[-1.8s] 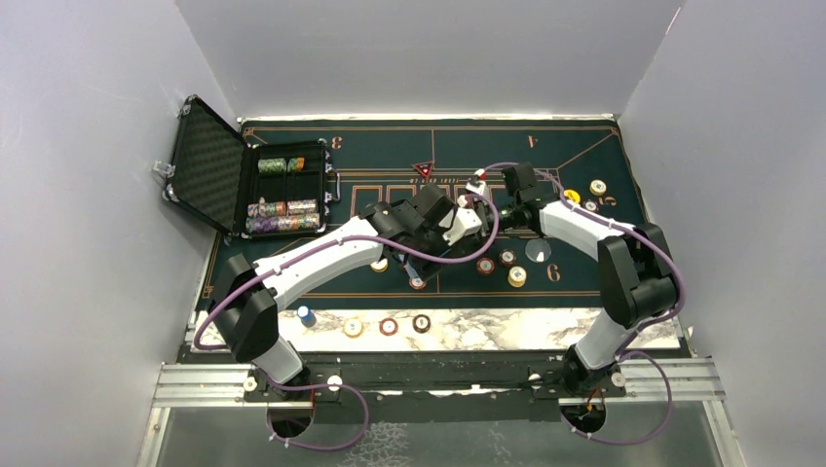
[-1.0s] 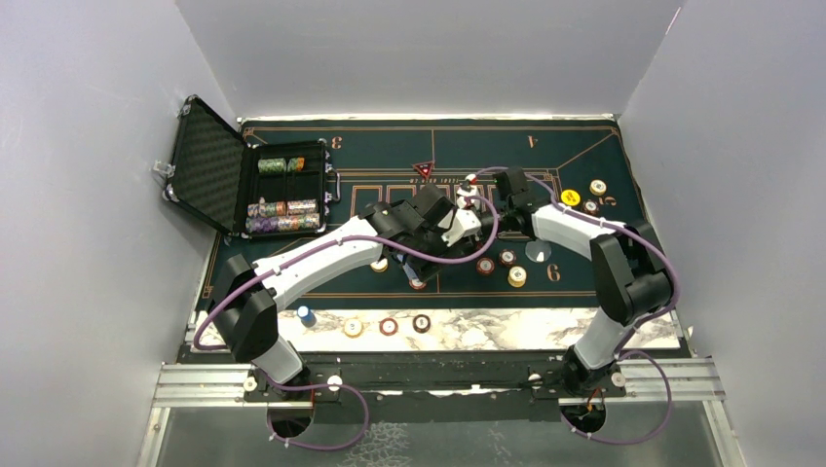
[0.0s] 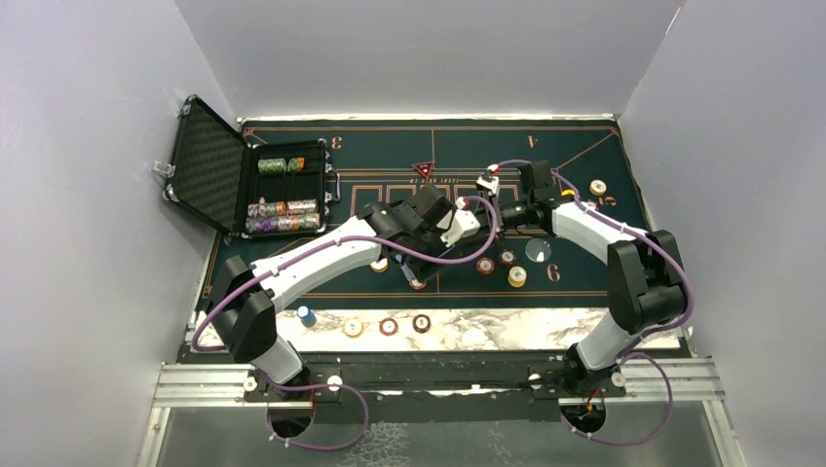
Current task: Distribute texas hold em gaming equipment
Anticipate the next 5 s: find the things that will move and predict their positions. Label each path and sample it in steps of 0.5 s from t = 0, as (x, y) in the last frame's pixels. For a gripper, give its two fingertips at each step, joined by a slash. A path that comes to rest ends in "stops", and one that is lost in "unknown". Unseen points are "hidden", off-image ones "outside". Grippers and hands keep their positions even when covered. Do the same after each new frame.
blue-backed playing card: hidden hidden hidden (456, 234) (452, 211) (416, 221) (357, 251) (347, 258) stops
deck of blue-backed cards: (410, 266) (409, 266) (409, 266) (401, 267) (388, 263) (378, 251) (378, 255) stops
left gripper: (422, 276)/(412, 263) (421, 276)/(410, 263) (421, 276)/(410, 263) (412, 277)/(401, 264) (400, 271)/(390, 258) (396, 261)/(384, 248) stops
right gripper: (463, 237)/(466, 245) (461, 240)/(462, 244) (461, 240)/(462, 244) (466, 231)/(468, 235) (466, 212)/(467, 216) (422, 212)/(424, 216) (365, 235)/(368, 238) (372, 230)/(379, 236) (423, 208)/(428, 219) (423, 221)/(429, 232) (416, 223)/(422, 234)

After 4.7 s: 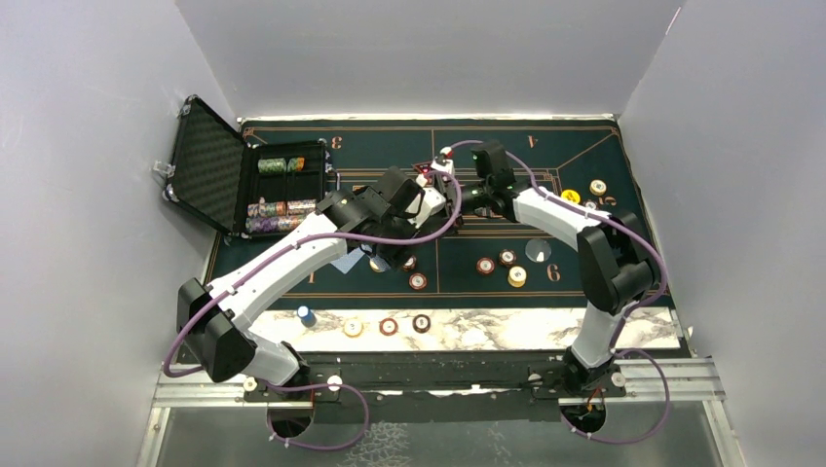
right gripper: (419, 221)/(426, 232) (413, 225)/(419, 235) (417, 223)/(422, 233) (426, 220)/(430, 227) (427, 222)/(430, 227) (426, 225)/(428, 229) (471, 208)/(472, 212) (527, 187)/(529, 190) (568, 169)/(571, 174) (526, 172)/(535, 182) (484, 175)/(498, 190)

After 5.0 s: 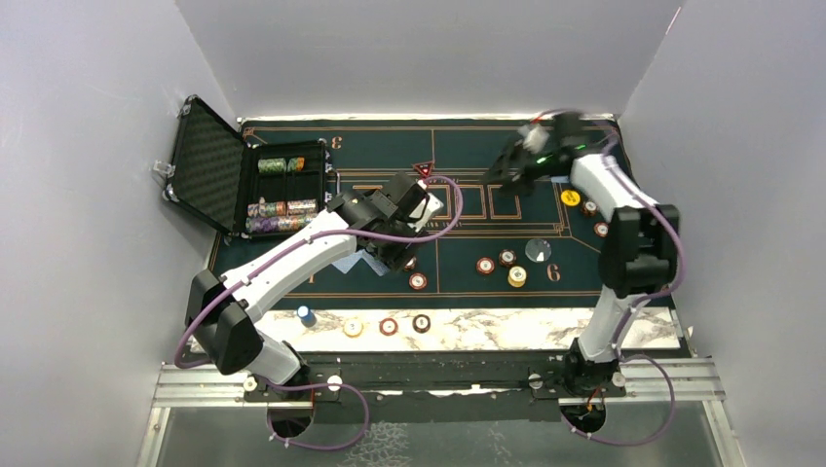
right gripper: (484, 175)/(498, 190) (449, 208)/(460, 220) (420, 234)/(428, 245) (423, 234)/(430, 244) (424, 232)/(431, 243) (421, 233)/(428, 243) (425, 229)/(431, 239) (423, 229)/(430, 239) (423, 229)/(429, 239) (434, 229)/(439, 239) (434, 233)/(439, 244)

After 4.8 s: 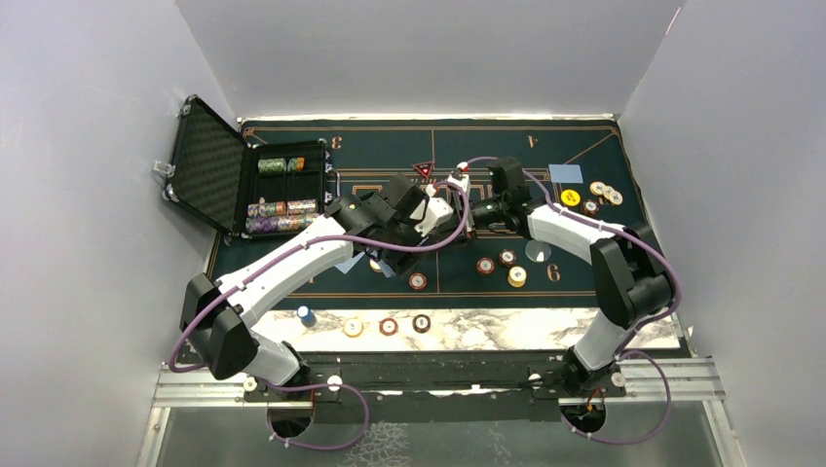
blue-backed playing card: hidden hidden hidden hidden hidden hidden hidden (467, 219) (461, 277) (458, 261) (461, 261)
right gripper: (434, 235)/(439, 245) (435, 231)/(440, 241) (441, 223)/(445, 232) (438, 227)/(442, 235) (435, 231)/(439, 237) (434, 233)/(435, 237) (443, 229)/(445, 233) (480, 217)/(482, 221) (470, 267)/(474, 269) (465, 248)/(472, 251) (455, 239)/(465, 245)

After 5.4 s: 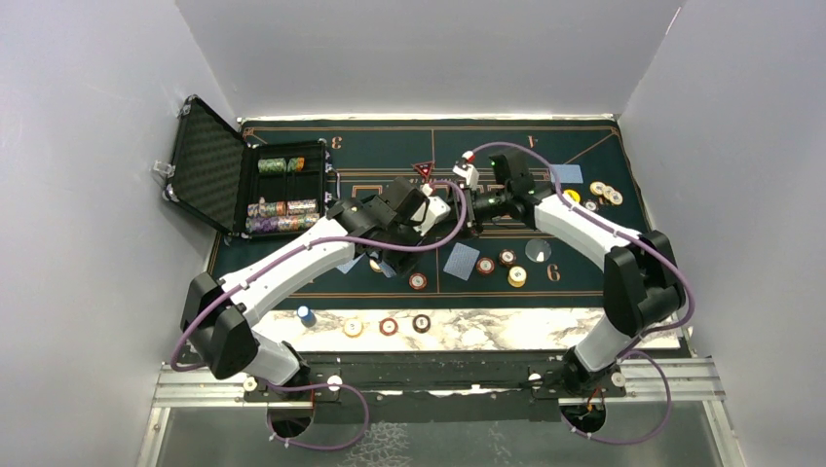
blue-backed playing card: hidden hidden hidden hidden hidden hidden hidden hidden (453, 196) hidden (342, 253)
right gripper: (436, 227)/(441, 239) (422, 233)/(430, 244) (421, 230)/(429, 240) (423, 227)/(430, 237) (432, 223)/(437, 234) (436, 228)/(440, 237) (436, 229)/(439, 236) (438, 232)/(440, 236) (462, 203)/(464, 206) (409, 219)/(410, 223) (370, 234)/(374, 239)

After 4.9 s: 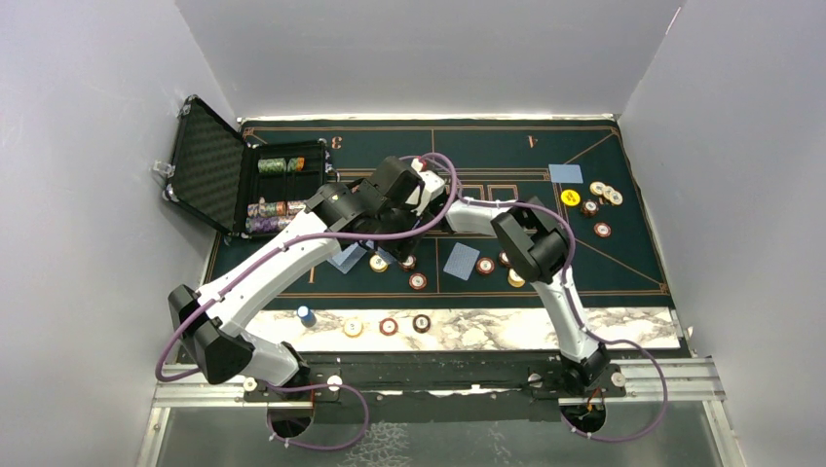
right gripper: (360, 240)/(363, 244) (414, 210)/(421, 221) (434, 208)/(439, 219) (425, 223)/(431, 233) (423, 223)/(430, 233) (432, 215)/(437, 226) (422, 226)/(429, 236) (432, 217)/(436, 226) (434, 219)/(435, 224) (438, 216)/(440, 220) (456, 204)/(457, 208)

